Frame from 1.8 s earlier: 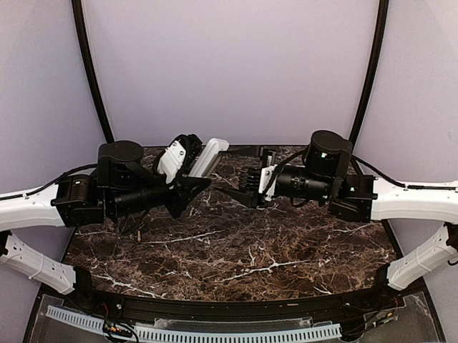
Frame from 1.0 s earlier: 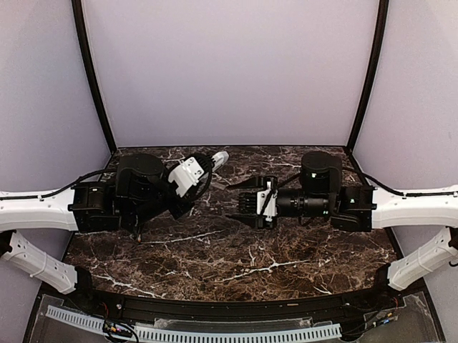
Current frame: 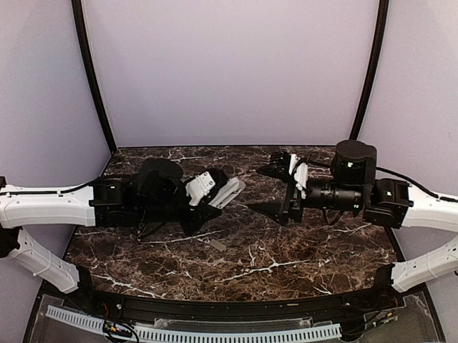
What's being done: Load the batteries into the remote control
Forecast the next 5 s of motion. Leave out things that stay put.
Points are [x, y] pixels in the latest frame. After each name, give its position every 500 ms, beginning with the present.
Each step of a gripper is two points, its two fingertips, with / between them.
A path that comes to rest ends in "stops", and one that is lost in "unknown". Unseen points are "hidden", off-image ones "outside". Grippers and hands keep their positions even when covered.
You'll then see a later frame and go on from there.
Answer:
white remote control: [225, 195] [225, 215] [225, 221] [245, 225] [255, 241] [266, 256] [271, 263] stops
robot's left gripper: [217, 207]/[220, 213] [219, 227]/[220, 233] [218, 233]/[219, 241] [199, 201]/[215, 222] [145, 210]/[165, 208] [128, 216]/[147, 207] [112, 227]/[123, 216] [123, 233]/[134, 223] [126, 233]/[133, 226] [126, 232]/[131, 228] [128, 233]/[131, 231]
robot's right gripper: [249, 206]/[256, 172] [233, 223]/[234, 202] [231, 225]/[231, 218] [266, 229]/[269, 226] [274, 248]/[278, 250] [280, 254]/[296, 259] [282, 238]/[300, 239] [282, 240]/[300, 239] [283, 240]/[300, 239] [286, 235]/[303, 234] [288, 234]/[305, 232]

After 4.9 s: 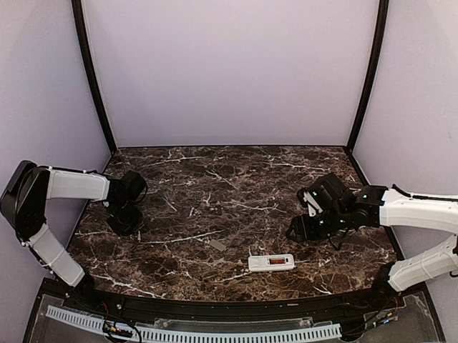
white remote control: [271, 263] [271, 263] [271, 263] [269, 263] [248, 267] [235, 269] stops
robot's left gripper: [128, 233]/[131, 230] [125, 231]/[126, 229] [150, 193]/[152, 192] [176, 184]/[177, 184] [182, 188]/[183, 189] [191, 198]/[193, 199] [223, 235]/[224, 237] [241, 266]/[241, 269] [242, 265]/[242, 267] [242, 266]/[242, 268] [244, 263]/[244, 270]
robot's right gripper: [288, 234]/[305, 232] [288, 234]/[305, 231] [288, 233]/[303, 233] [280, 260]/[294, 262] [262, 266]/[272, 266] [251, 276]/[259, 274] [252, 259]/[264, 256] [270, 257]/[283, 254] stops

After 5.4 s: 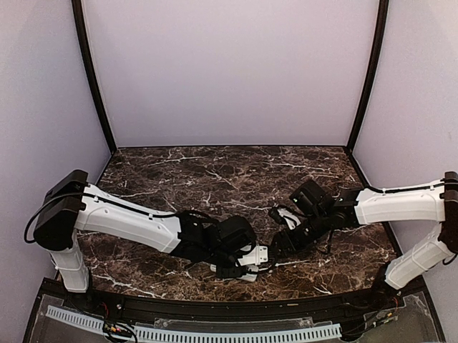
robot's left gripper: [245, 256]/[245, 271] [216, 207]/[228, 229] [178, 191]/[201, 205] [175, 189]/[199, 202] [174, 189]/[198, 201] [174, 188]/[198, 201] [166, 194]/[192, 201] [126, 230]/[152, 223] [129, 239]/[142, 234] [138, 235]/[141, 234] [143, 219]/[144, 218]
robot's right gripper: [268, 256]/[280, 253] [248, 252]/[259, 244] [237, 265]/[243, 254] [238, 268]/[243, 258] [239, 268]/[242, 262] [238, 268]/[242, 259] [234, 261]/[240, 250] [236, 253]/[243, 242] [238, 253]/[245, 242] [241, 254]/[248, 243] [239, 248]/[247, 237]

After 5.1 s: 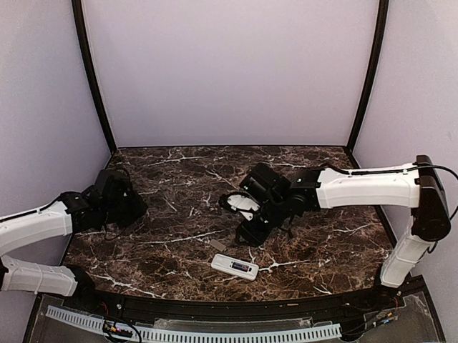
white remote control: [235, 267] [235, 267] [235, 267] [235, 267] [235, 267] [235, 267] [235, 267] [235, 267] [235, 267] [238, 268] [236, 280]
small purple battery: [240, 267] [240, 267] [240, 267] [240, 267] [240, 267] [240, 267] [240, 267] [240, 267] [240, 267] [244, 268] [242, 281]
small copper-tipped battery: hidden [169, 161] [173, 157] [178, 157] [183, 159] [243, 181] [260, 194] stops
robot's left gripper: [145, 207]/[147, 206] [165, 152]/[166, 152] [173, 147]/[173, 148] [176, 149]/[176, 150] [177, 156]/[183, 160] [194, 188]/[207, 212] [229, 237]/[222, 266] [232, 252]/[222, 276] [229, 256]/[224, 273] [230, 260]/[226, 274] [229, 271]/[225, 286]
robot's right gripper: [236, 241]/[244, 231] [198, 166]/[208, 156] [178, 169]/[185, 161] [173, 166]/[176, 161] [179, 169]/[180, 167] [242, 188]/[243, 187] [261, 203]/[262, 202] [256, 200]/[257, 199] stops

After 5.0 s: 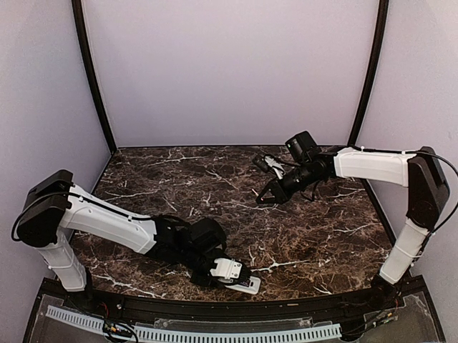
white remote control: [236, 282] [227, 291] stops
small purple battery: [242, 282] [233, 292] stops
small copper-tipped battery: [256, 194] [256, 194] [256, 194] [256, 200] [256, 209] [260, 200] [262, 182] [267, 199] [263, 205] [259, 217] [256, 230]
robot's left gripper: [229, 272]/[224, 287] [219, 281]/[213, 296] [218, 285]/[214, 300] [218, 280]/[215, 297] [219, 273]/[216, 297] [217, 228]/[225, 253] [205, 169]/[223, 182] [200, 169]/[220, 180] [206, 172]/[223, 183] [219, 207]/[225, 233] [210, 221]/[209, 248]
robot's right gripper: [258, 201]/[259, 200] [258, 201]/[259, 200] [257, 201]/[258, 201] [256, 206]/[257, 206] [258, 219]/[258, 218] [262, 207]/[263, 206] [263, 190]/[264, 189] [269, 207]/[270, 206] [266, 211]/[267, 210] [255, 217]/[255, 216] [259, 238]/[260, 238]

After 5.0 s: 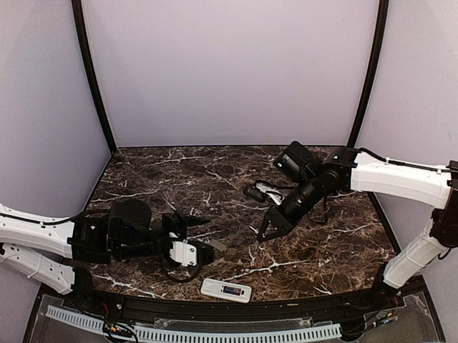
small copper-tipped battery: [255, 232] [245, 241] [238, 250] [237, 252] hidden [232, 252] [231, 253] [230, 252] [230, 252] [236, 252] [256, 252]
robot's left gripper: [210, 221]/[209, 248] [229, 240]/[222, 261] [238, 241]/[234, 255] [238, 245]/[238, 247] [238, 249]/[238, 251] [230, 255]/[231, 258] [230, 257]/[231, 260] [230, 255]/[231, 258] [230, 256]/[230, 259] [227, 245]/[232, 272] [217, 271]/[213, 299]
robot's right gripper: [259, 240]/[260, 239] [247, 254]/[248, 253] [240, 258]/[242, 257] [240, 260]/[242, 258] [235, 250]/[245, 239] [242, 244]/[252, 236] [233, 243]/[240, 240] [233, 251]/[237, 249] [233, 249]/[234, 249] [237, 249]/[238, 249] [259, 251]/[260, 251]

